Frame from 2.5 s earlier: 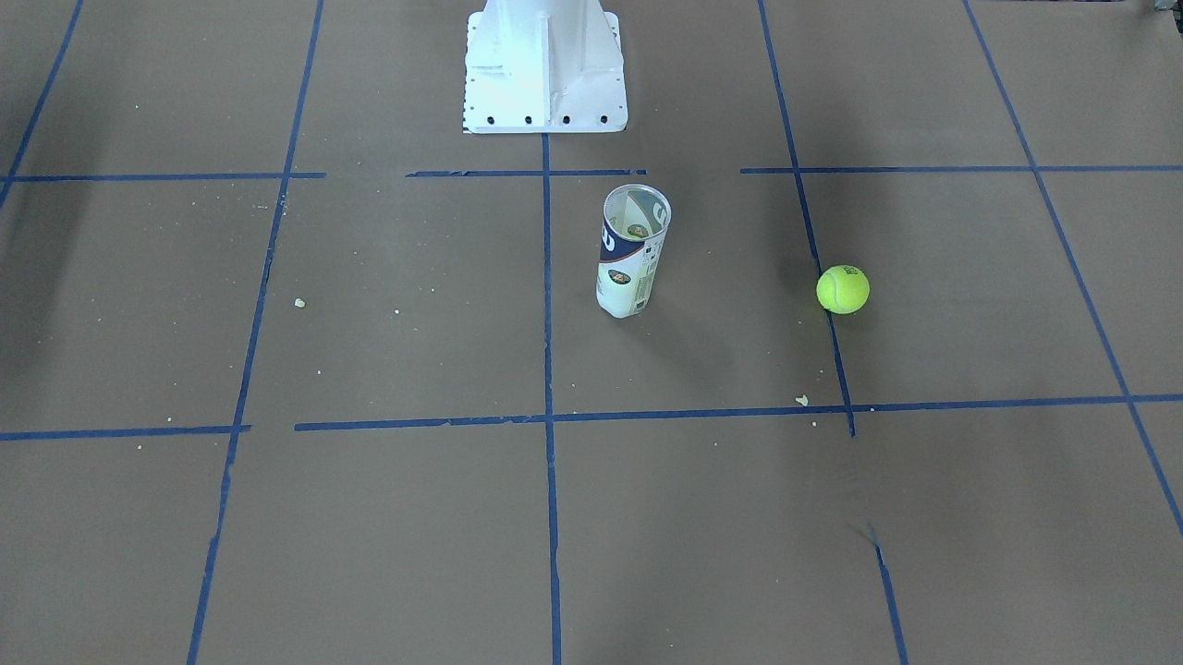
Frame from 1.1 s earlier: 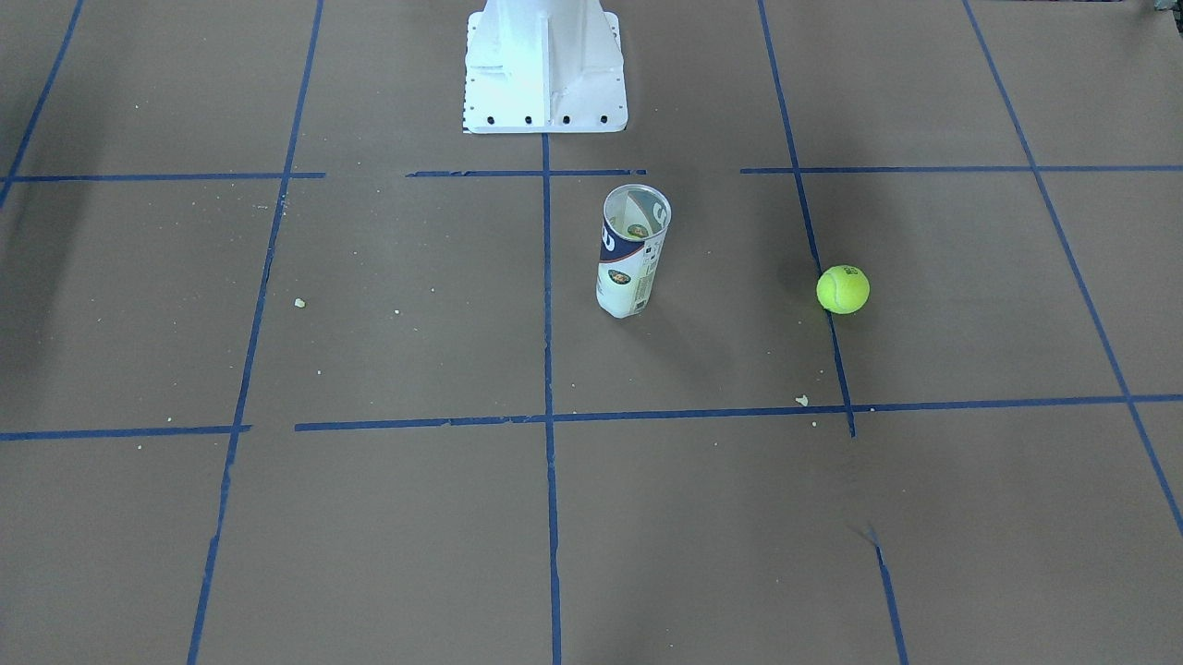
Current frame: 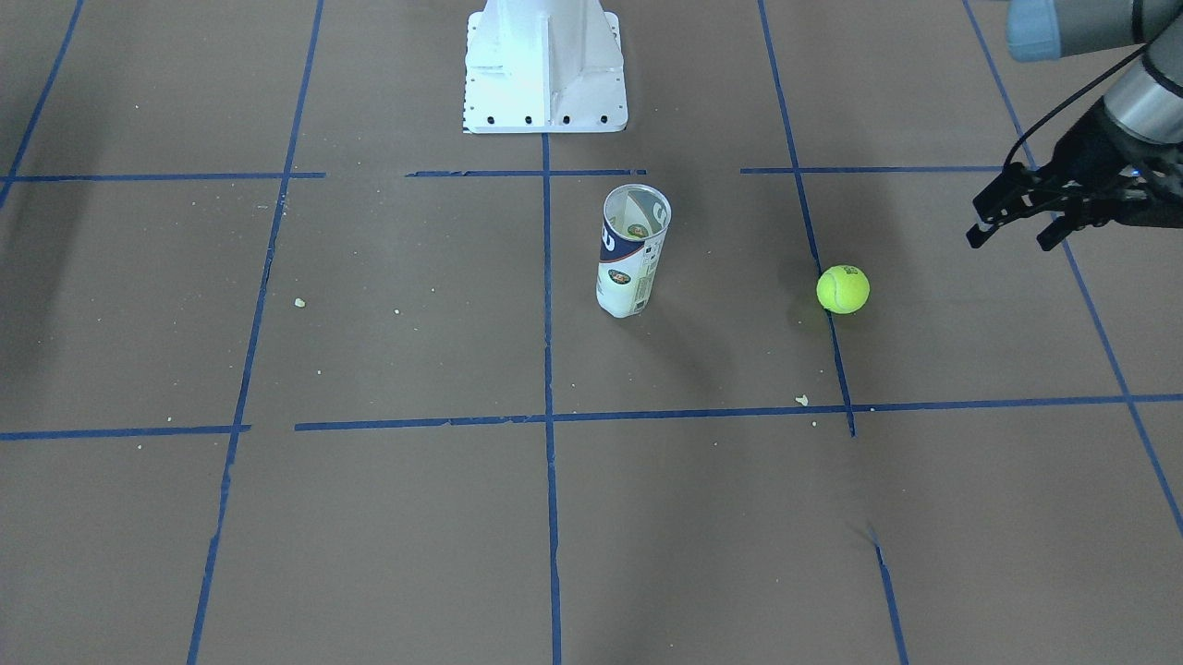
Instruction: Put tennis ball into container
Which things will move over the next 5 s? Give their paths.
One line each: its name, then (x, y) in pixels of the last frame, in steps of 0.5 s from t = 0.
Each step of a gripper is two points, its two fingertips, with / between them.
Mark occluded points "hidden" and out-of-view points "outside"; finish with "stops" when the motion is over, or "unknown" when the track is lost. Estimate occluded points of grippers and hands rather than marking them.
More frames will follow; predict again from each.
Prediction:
robot's left gripper: (1056, 248)/(989, 244) (929, 259)/(867, 262) (895, 278)/(834, 284) (887, 290)/(827, 297) (882, 295)/(822, 301) (876, 301)/(818, 306) (874, 301)/(816, 306) (870, 302)/(813, 306) (865, 300)/(807, 303) (858, 300)/(808, 303) (845, 279)/(804, 280)

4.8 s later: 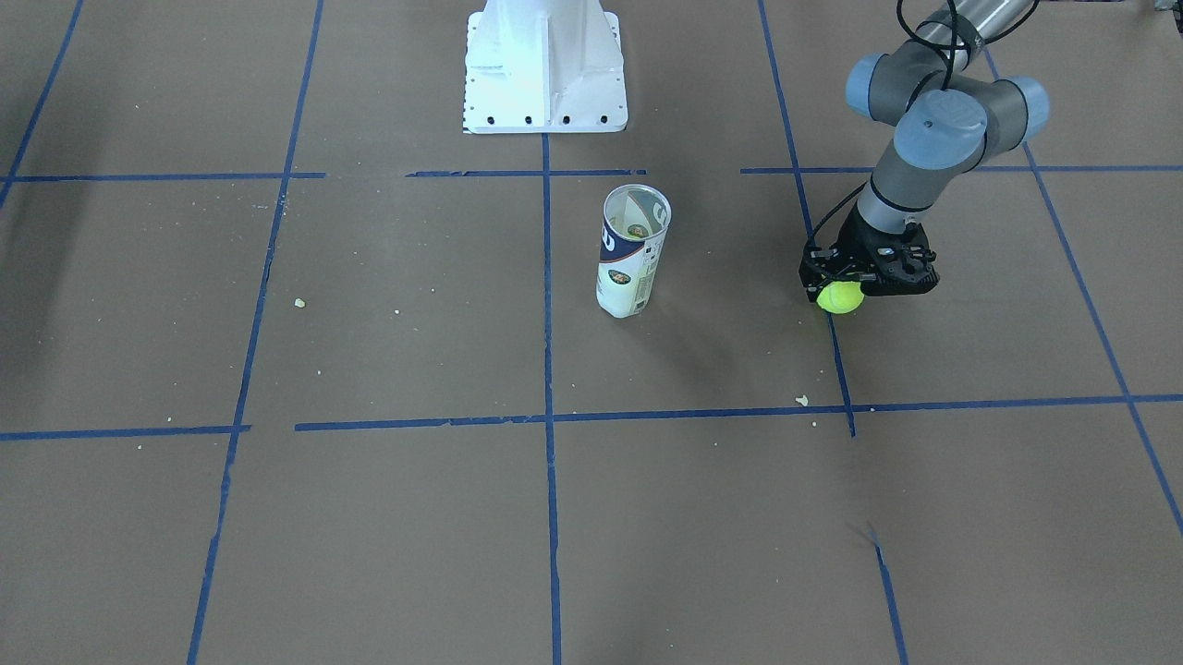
yellow tennis ball: (839, 288) (852, 254) (864, 219) (876, 185) (800, 183) (723, 182) (647, 181) (642, 199) (637, 217) stops
robot's left gripper: (848, 296)/(808, 298) (864, 259)/(822, 260) (918, 218)/(870, 223) (857, 189)/(806, 195) (740, 173)/(691, 181) (693, 177)/(645, 187) (659, 192)/(609, 204) (658, 197)/(608, 208) (670, 192)/(603, 207) (673, 190)/(602, 205) (749, 203)/(674, 210)

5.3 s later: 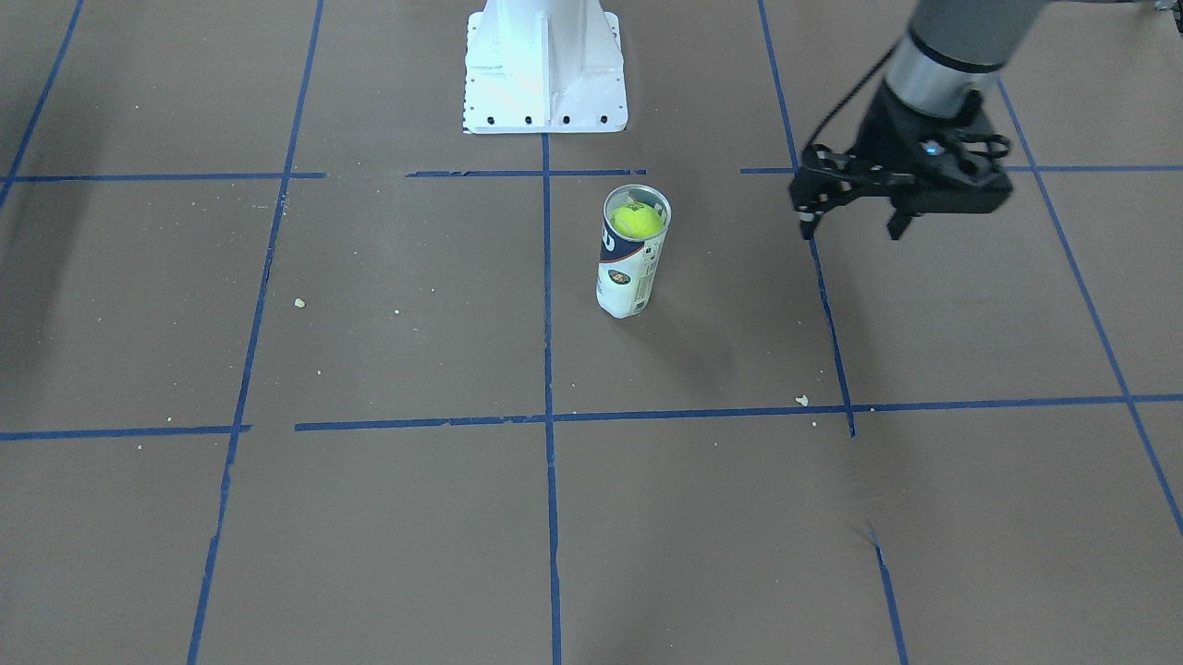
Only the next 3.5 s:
robot's left gripper: (884, 236)/(803, 236) outside/(1104, 258) outside outside stops

